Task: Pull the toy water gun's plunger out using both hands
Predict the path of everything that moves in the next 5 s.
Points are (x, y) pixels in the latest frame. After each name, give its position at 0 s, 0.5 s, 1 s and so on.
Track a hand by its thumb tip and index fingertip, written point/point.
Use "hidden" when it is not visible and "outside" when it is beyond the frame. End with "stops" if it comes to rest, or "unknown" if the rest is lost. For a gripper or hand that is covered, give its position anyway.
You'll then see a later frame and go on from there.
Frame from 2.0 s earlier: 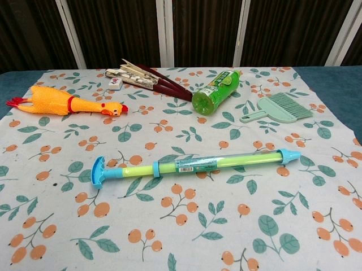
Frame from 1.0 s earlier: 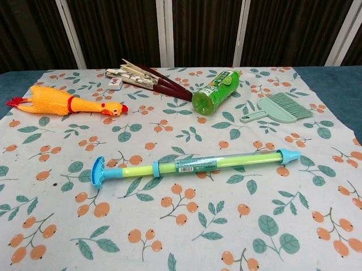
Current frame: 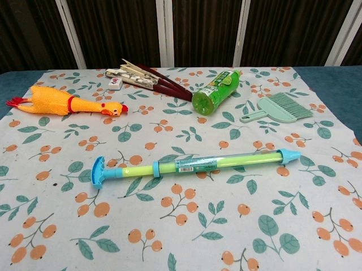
blue and green toy water gun: (196, 165) (196, 165) (196, 165) (196, 165) (194, 166) (184, 168) (182, 166) (189, 167) (193, 167) (195, 168) (198, 172)
left robot hand: outside (104, 162)/(115, 141) (118, 168)/(126, 150) (121, 179)/(128, 163) (111, 180)/(117, 166) (97, 169)/(100, 159) (93, 166)/(96, 155) (98, 165)/(101, 154) (102, 164)/(105, 153) (103, 163)/(106, 152) (106, 165)/(108, 154)
right robot hand: outside outside outside outside outside outside outside (355, 168)/(326, 106) (302, 181)/(279, 127) (293, 188)/(278, 157) (291, 192)/(284, 173)

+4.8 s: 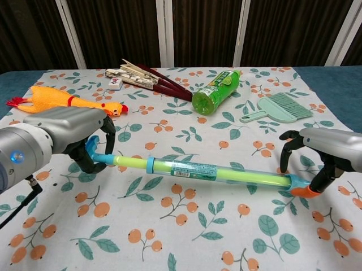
blue and green toy water gun: (197, 171) (199, 172) (199, 172) (200, 165) (201, 157) (197, 148) (192, 146) (186, 144) (170, 148) (176, 155) (181, 158)
left robot hand: (105, 165)/(108, 154) (106, 166)/(109, 155) (106, 167)/(108, 156) (102, 167)/(103, 156) (90, 163)/(91, 152) (66, 153)/(67, 141) (44, 149)/(45, 138) (26, 148)/(26, 136) (12, 149)/(13, 138) (8, 162)/(28, 119) (3, 162)/(27, 102)
right robot hand: (291, 191)/(283, 172) (290, 194)/(284, 176) (289, 191)/(286, 175) (298, 180)/(295, 163) (314, 167)/(312, 150) (328, 160)/(326, 144) (337, 158)/(336, 141) (345, 153)/(345, 137) (359, 156)/(359, 138) (361, 160)/(350, 115) outside

